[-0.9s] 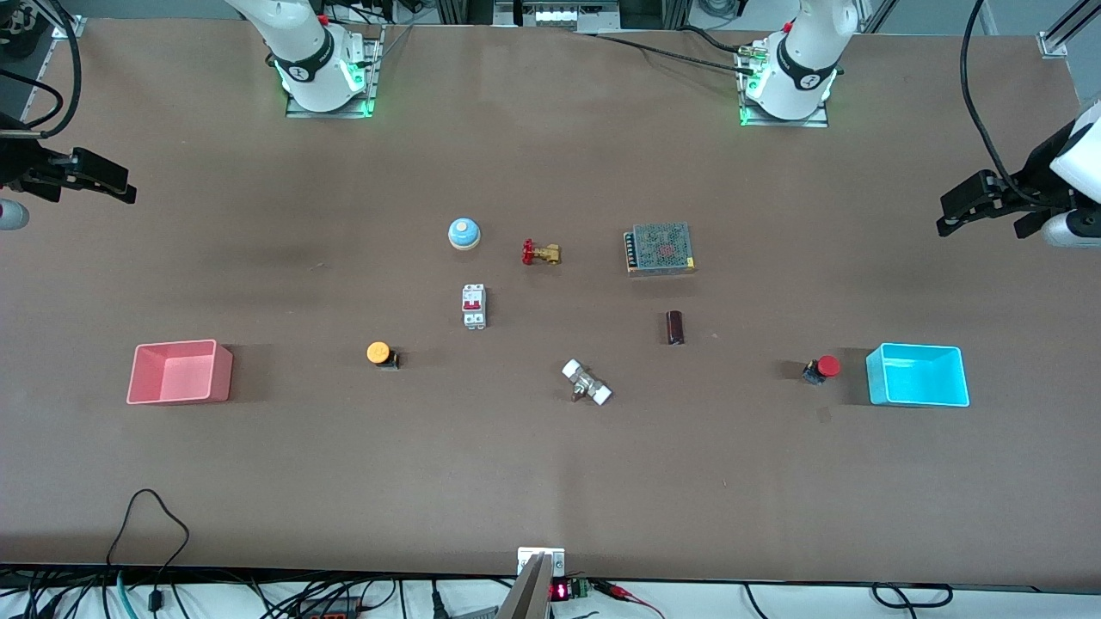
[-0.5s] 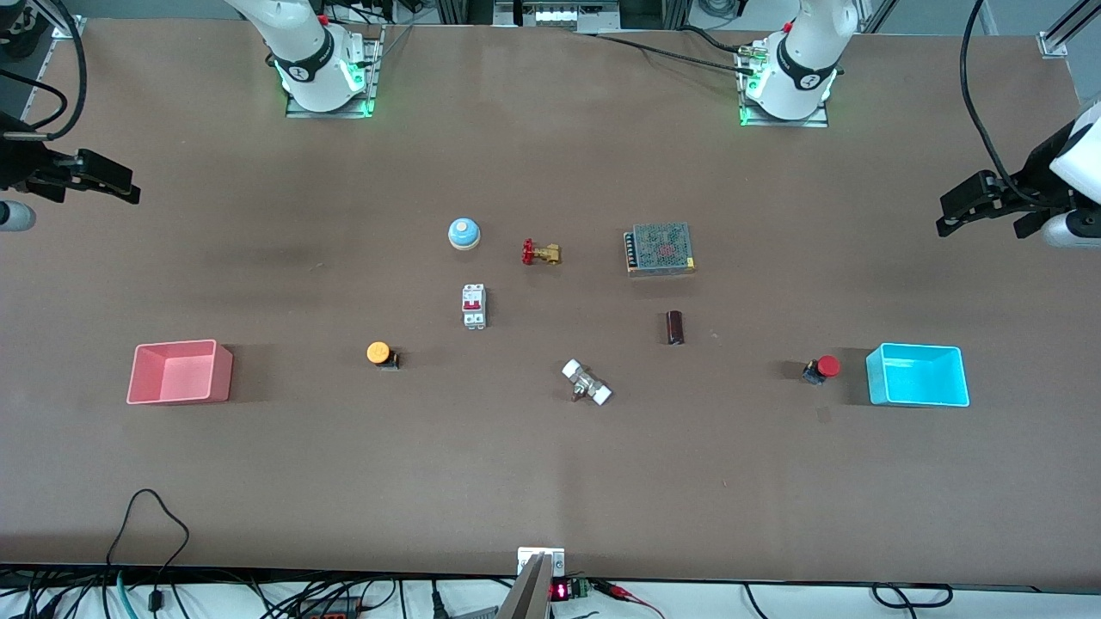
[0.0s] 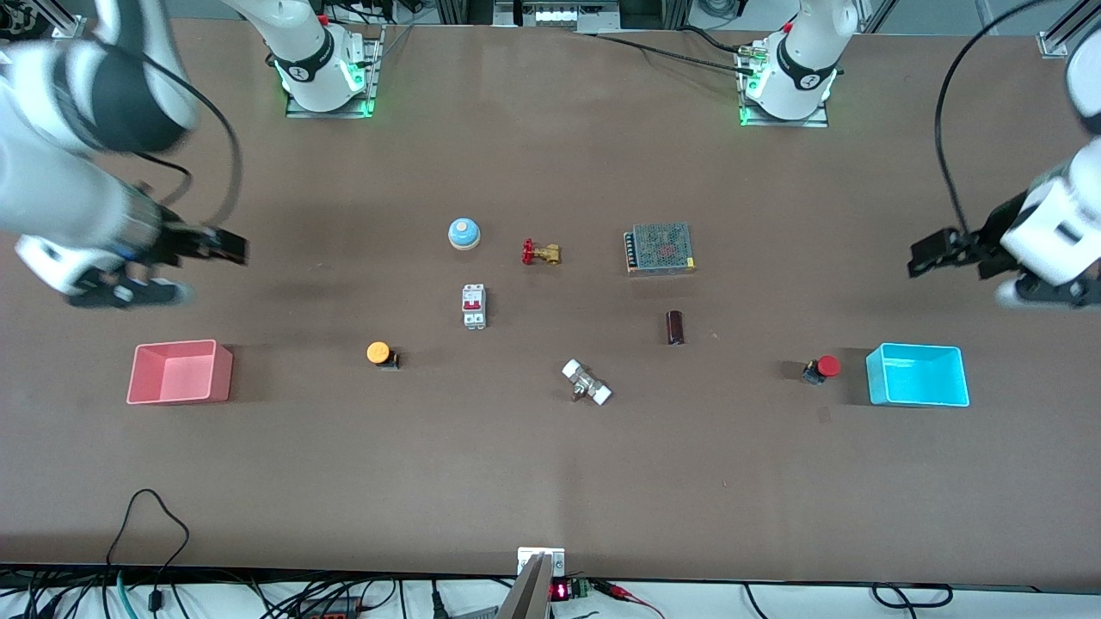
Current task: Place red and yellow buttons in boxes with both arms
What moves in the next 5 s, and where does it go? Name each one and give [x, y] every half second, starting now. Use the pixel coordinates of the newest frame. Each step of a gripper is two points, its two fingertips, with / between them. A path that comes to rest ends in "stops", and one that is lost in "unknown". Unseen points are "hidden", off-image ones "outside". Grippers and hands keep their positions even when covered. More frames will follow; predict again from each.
yellow push button: [382, 356] [382, 356] [382, 356] [382, 356] [382, 356] [382, 356] [382, 356] [380, 356] [375, 358] [355, 359] [226, 358]
red push button: [822, 368] [822, 368] [822, 368] [822, 368] [822, 368] [838, 369] [892, 374] [926, 376] [918, 372] stops
robot's left gripper: [910, 273]/[974, 275] [852, 324]/[905, 326] [815, 360]/[861, 361] [801, 363]/[846, 366] [810, 364]/[838, 366] [823, 372]/[844, 373] [890, 381]/[913, 382] [925, 369]/[947, 372] [910, 366]/[931, 368] [905, 370]/[932, 373] [913, 391]/[966, 397]
robot's right gripper: [182, 262]/[242, 261] [284, 319]/[337, 319] [328, 344]/[377, 343] [337, 349]/[385, 348] [347, 354]/[394, 354] [352, 358]/[398, 358] [360, 357]/[402, 357] [367, 357]/[399, 357] [373, 357]/[394, 357] [349, 365]/[371, 365] [210, 357]/[235, 360]

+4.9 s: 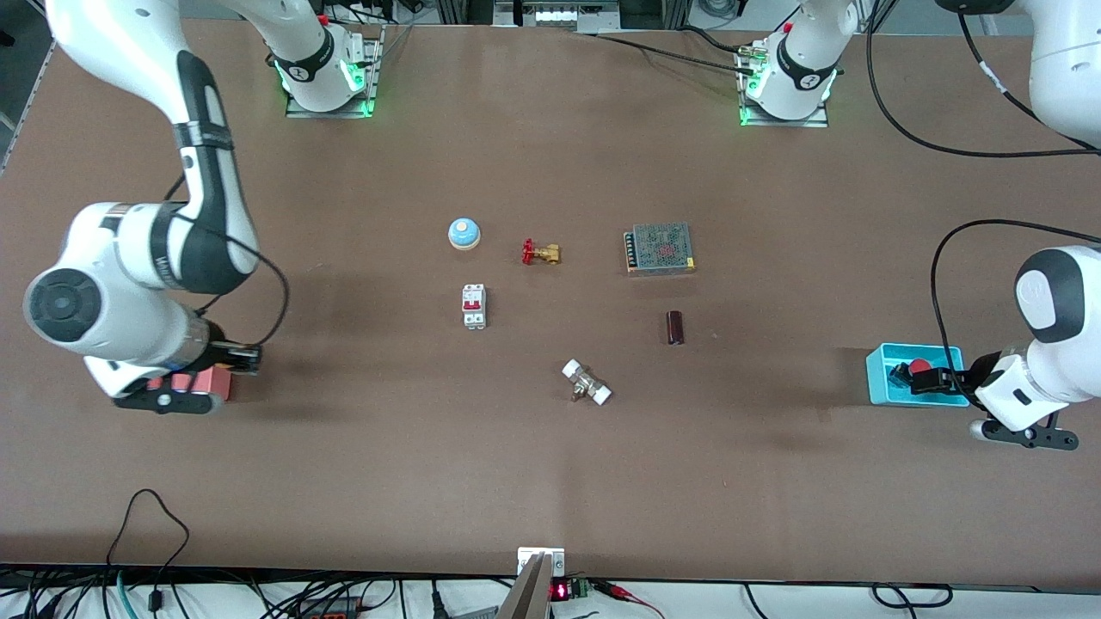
yellow push button: [239, 359] [152, 349] [164, 358] [176, 366] stops
robot's left gripper: [913, 389]/[966, 396] [897, 372]/[956, 374] [922, 310]/[990, 310] [947, 254]/[1015, 255] [946, 242]/[1016, 244] [947, 234]/[1018, 236] [951, 232]/[1023, 236] stops
robot's right gripper: [228, 359]/[253, 361] [144, 347]/[168, 349] [154, 365]/[177, 367] [168, 369]/[190, 370] [174, 371]/[196, 371] [177, 367]/[199, 368] [153, 375]/[199, 376] [108, 358]/[162, 356] [159, 318]/[215, 312] [109, 263]/[170, 260] [73, 256]/[138, 254]

